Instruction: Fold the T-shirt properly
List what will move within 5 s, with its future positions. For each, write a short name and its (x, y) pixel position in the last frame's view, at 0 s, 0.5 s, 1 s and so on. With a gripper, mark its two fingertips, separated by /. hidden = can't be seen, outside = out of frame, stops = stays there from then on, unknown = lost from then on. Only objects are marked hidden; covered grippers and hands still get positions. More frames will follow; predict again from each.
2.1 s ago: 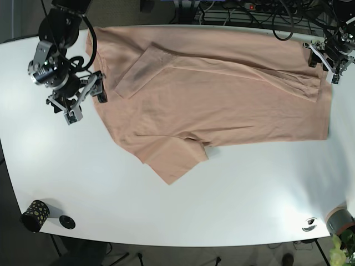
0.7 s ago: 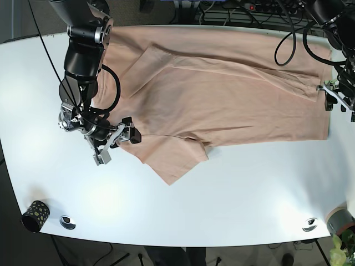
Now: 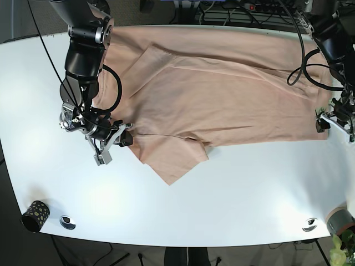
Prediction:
peach T-shirt: (203, 92) (203, 92) (203, 92) (203, 92) (204, 93) (206, 85) (206, 74) (206, 67) (206, 66) (206, 66) (200, 75)
robot's left gripper: (341, 130)/(323, 133) (335, 133)/(319, 137) (321, 138)/(314, 139) (317, 139)/(316, 139) (320, 143)/(319, 143) (330, 131)/(329, 131) (336, 112)/(335, 112) (334, 85)/(333, 85) (331, 76)/(319, 72) (331, 91)/(316, 85) (320, 76)/(307, 72)
robot's right gripper: (129, 142)/(126, 143) (129, 142)/(126, 142) (129, 142)/(127, 142) (128, 148)/(126, 148) (121, 150)/(119, 150) (114, 137)/(112, 138) (114, 111)/(112, 112) (108, 85)/(105, 86) (117, 72)/(98, 79) (132, 82)/(112, 91) (147, 71)/(129, 79)

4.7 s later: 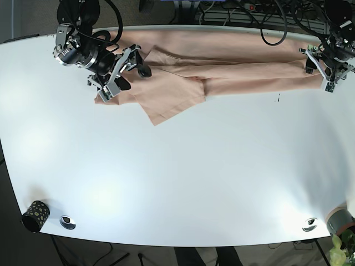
peach T-shirt: (206, 66) (196, 80) (186, 95) (184, 98) (185, 98) stops
robot's left gripper: (325, 79)/(310, 74) (312, 87)/(298, 83) (300, 103)/(287, 98) (300, 102)/(287, 98) (300, 102)/(287, 98) (300, 102)/(287, 97) (300, 102)/(287, 97) (300, 102)/(287, 97) (300, 102)/(287, 97) (301, 105)/(288, 100) (304, 111)/(291, 106)
robot's right gripper: (145, 77)/(126, 87) (140, 81)/(122, 88) (117, 109)/(98, 116) (123, 140)/(105, 145) (145, 135)/(128, 139) (146, 139)/(145, 139) (132, 134)/(132, 135) (123, 100)/(123, 100) (118, 90)/(98, 95) (143, 91)/(123, 99) (151, 89)/(134, 96)

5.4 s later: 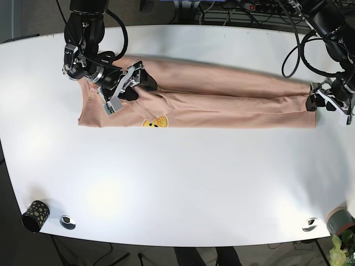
peach T-shirt: (189, 96) (189, 96) (189, 96) (182, 96) (168, 95) (163, 95) stops
robot's left gripper: (328, 109)/(310, 109) (320, 104)/(304, 107) (310, 105)/(305, 106) (287, 118)/(284, 116) (234, 116)/(231, 114) (211, 109)/(209, 107) (191, 118)/(179, 103) (242, 135)/(226, 123) (246, 110)/(236, 102) (247, 124)/(236, 114) (245, 117)/(236, 109)
robot's right gripper: (151, 89)/(134, 96) (151, 89)/(134, 96) (151, 89)/(134, 95) (151, 89)/(134, 95) (152, 89)/(135, 95) (152, 89)/(135, 95) (152, 90)/(135, 96) (152, 92)/(135, 98) (152, 92)/(135, 98) (147, 96)/(129, 104) (89, 108)/(75, 107)

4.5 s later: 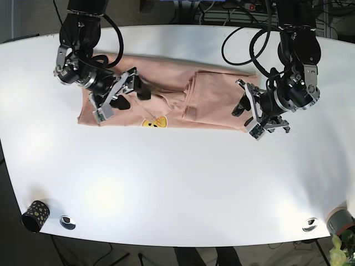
peach T-shirt: (163, 95) (163, 95) (163, 95) (163, 95) (160, 96) (145, 103) (142, 106) (146, 107) (150, 108) (151, 107) (152, 106)
robot's left gripper: (247, 124)/(236, 114) (245, 117)/(236, 109) (245, 112)/(235, 104) (249, 112)/(240, 105) (243, 106)/(234, 100) (225, 105)/(216, 99) (189, 103)/(180, 98) (183, 101)/(174, 95) (183, 101)/(175, 95) (188, 108)/(179, 102) (224, 122)/(215, 115)
robot's right gripper: (147, 96)/(129, 104) (89, 108)/(75, 107) (83, 93)/(71, 89) (103, 96)/(92, 93) (107, 96)/(106, 96) (92, 110)/(91, 110) (120, 114)/(119, 114) (143, 122)/(142, 122) (170, 118)/(155, 125) (159, 118)/(139, 128) (155, 97)/(136, 106)

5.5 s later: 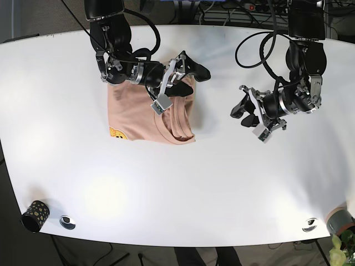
peach T-shirt: (152, 105) (152, 105) (152, 105) (158, 107) (180, 112) (204, 118) (218, 120) (221, 119) (232, 121) (262, 126) (311, 118)
robot's left gripper: (243, 125)/(234, 118) (203, 121)/(195, 110) (165, 108)/(159, 96) (182, 103)/(176, 92) (214, 126)/(208, 115) (234, 139)/(227, 130) (245, 152)/(237, 142) (230, 144)/(210, 134) (229, 128)/(207, 122) (248, 125)/(229, 118) (321, 116)/(304, 112)
robot's right gripper: (204, 79)/(188, 91) (149, 121)/(130, 130) (119, 140)/(114, 141) (116, 126)/(110, 128) (126, 112)/(120, 115) (174, 93)/(168, 97) (217, 86)/(212, 92) (191, 97)/(185, 102) (163, 108)/(156, 112) (161, 111)/(154, 115) (159, 113)/(152, 117)

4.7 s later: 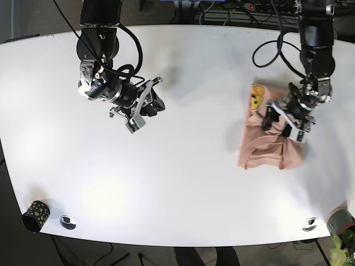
peach T-shirt: (273, 128) (336, 112) (353, 92) (353, 94) stops
robot's left gripper: (282, 123)/(264, 117) (344, 107)/(327, 104) outside/(353, 92) outside (325, 135)/(305, 129) (284, 122)/(262, 117) (271, 80)/(247, 74) (265, 30)/(241, 23) (262, 3)/outside outside outside
robot's right gripper: (160, 109)/(153, 113) (159, 115)/(152, 119) (156, 115)/(149, 120) (154, 115)/(147, 119) (137, 127)/(129, 131) (127, 117)/(120, 122) (111, 85)/(103, 88) (108, 45)/(100, 49) (111, 8)/(103, 11) outside outside

